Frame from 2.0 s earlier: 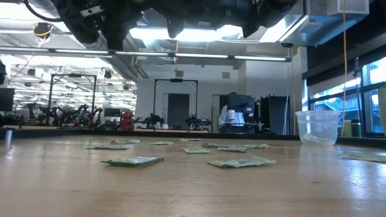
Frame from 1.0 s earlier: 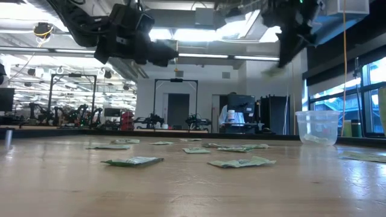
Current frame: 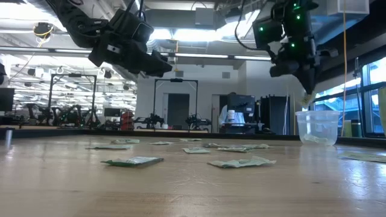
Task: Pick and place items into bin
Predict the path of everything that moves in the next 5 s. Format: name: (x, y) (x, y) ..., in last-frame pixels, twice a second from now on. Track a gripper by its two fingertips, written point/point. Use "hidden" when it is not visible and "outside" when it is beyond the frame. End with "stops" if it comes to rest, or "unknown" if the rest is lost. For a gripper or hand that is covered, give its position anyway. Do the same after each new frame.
light green tea packet: (308, 99) (327, 117) (324, 128) (322, 133) stops
light green tea packet: (256, 146) (256, 146) (256, 146) (256, 146) (256, 146) (256, 146) (256, 146) (255, 145) (252, 133) (271, 126) (295, 120)
robot's right gripper: (312, 93)/(312, 93) (332, 108)/(332, 108) (327, 109)/(329, 107) (309, 99)/(313, 96) (277, 83)/(281, 85) (266, 107)/(270, 109) (265, 128)/(268, 129) (269, 154)/(271, 153) (262, 136)/(262, 136) (278, 83)/(278, 83) (313, 73)/(313, 73)

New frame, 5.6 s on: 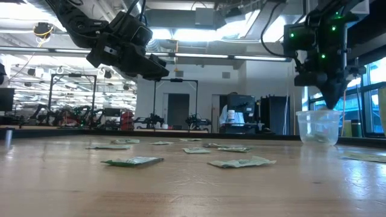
light green tea packet: (324, 113) (321, 127) (319, 137) stops
light green tea packet: (366, 157) (366, 157) (366, 157) (366, 157) (366, 157) (368, 158) (357, 145) (343, 130) (294, 75) (301, 67) (308, 90)
robot's left gripper: (167, 73)/(160, 70) (167, 73)/(161, 70) (167, 73)/(160, 70) (167, 74)/(161, 71) (170, 79)/(165, 77) stops
robot's right gripper: (330, 108)/(331, 108) (327, 109)/(330, 108) (292, 86)/(296, 88) (288, 79)/(288, 84) (331, 121)/(331, 122) (348, 155)/(349, 153) (359, 165)/(359, 164) (319, 129)/(319, 129) (281, 77)/(281, 77) (291, 68)/(291, 68) (304, 103)/(305, 103)

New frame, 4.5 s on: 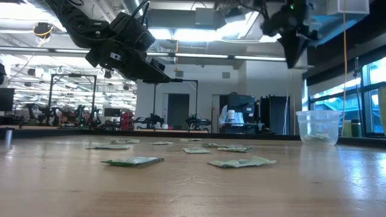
light green tea packet: (301, 67) (308, 90) (316, 113) (319, 126) (319, 131) (319, 136) stops
green tea packet: (235, 149) (235, 149) (235, 149) (235, 149) (235, 149) (235, 149) (235, 149) (235, 149) (234, 148) (232, 145) (234, 134)
robot's right gripper: (291, 68)/(291, 68) (304, 103)/(305, 103) (313, 116)/(313, 116) (313, 119)/(316, 118) (295, 101)/(301, 100) (251, 79)/(255, 81) (232, 76)/(234, 81) (241, 129)/(241, 130) (248, 144)/(248, 144) (251, 159)/(251, 159) (251, 148)/(251, 148)

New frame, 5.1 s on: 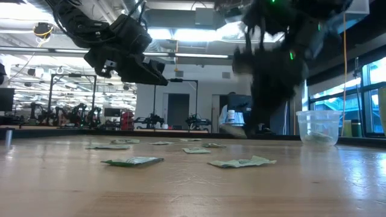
green tea packet: (234, 131) (221, 109) (208, 87) (195, 66) (195, 65) (194, 65) (193, 64) (159, 61) hidden hidden hidden
robot's left gripper: (166, 83)/(160, 82) (180, 71)/(172, 80) (181, 63)/(172, 74) (186, 52)/(179, 64) (191, 59)/(185, 68) (189, 62)/(188, 62) (189, 63)/(189, 63) (157, 66)/(157, 66) (72, 15)/(72, 15) outside outside
robot's right gripper: (245, 134)/(245, 134) (220, 94)/(220, 94) (207, 77)/(207, 77) (205, 75)/(205, 75) (205, 73)/(205, 73) (204, 73)/(204, 73) (212, 66)/(212, 77) (230, 71)/(228, 77) (230, 73)/(226, 77) (226, 71)/(223, 74) (226, 71)/(222, 74)

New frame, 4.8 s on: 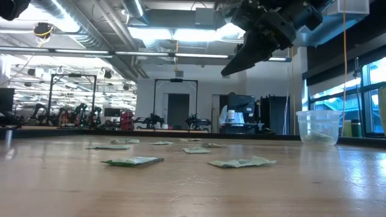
dark green tea packet: (133, 162) (133, 162) (133, 162) (133, 162) (133, 162) (133, 162) (133, 162) (133, 162) (133, 161) (133, 159) (121, 126)
robot's left gripper: outside outside outside outside outside outside (119, 52)/(114, 46) (160, 113)/(152, 112) (148, 158)/(138, 160) (133, 171)/(130, 171) (132, 127)/(132, 127)

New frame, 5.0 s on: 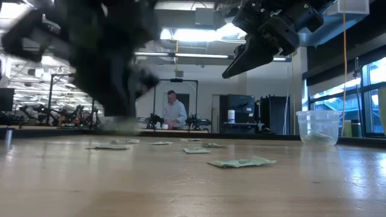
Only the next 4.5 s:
dark green tea packet: (121, 126) (96, 23) hidden hidden hidden hidden hidden hidden hidden hidden
light green tea packet: (242, 162) (242, 162) (242, 162) (242, 162) (242, 162) (242, 162) (242, 162) (240, 161) (236, 159) (239, 137)
robot's left gripper: (132, 127)/(132, 127) (74, 20)/(74, 20) outside outside outside outside (72, 61)/(71, 59) (121, 58)/(121, 57) (125, 59)/(126, 58) (125, 59)/(126, 58)
robot's right gripper: (228, 75)/(224, 77) (229, 75)/(224, 77) (230, 76)/(225, 78) (229, 76)/(225, 78) (229, 76)/(225, 78) (245, 76)/(235, 79) (263, 61)/(247, 65) (266, 124)/(247, 124) (259, 166)/(242, 161) (252, 163)/(250, 163)

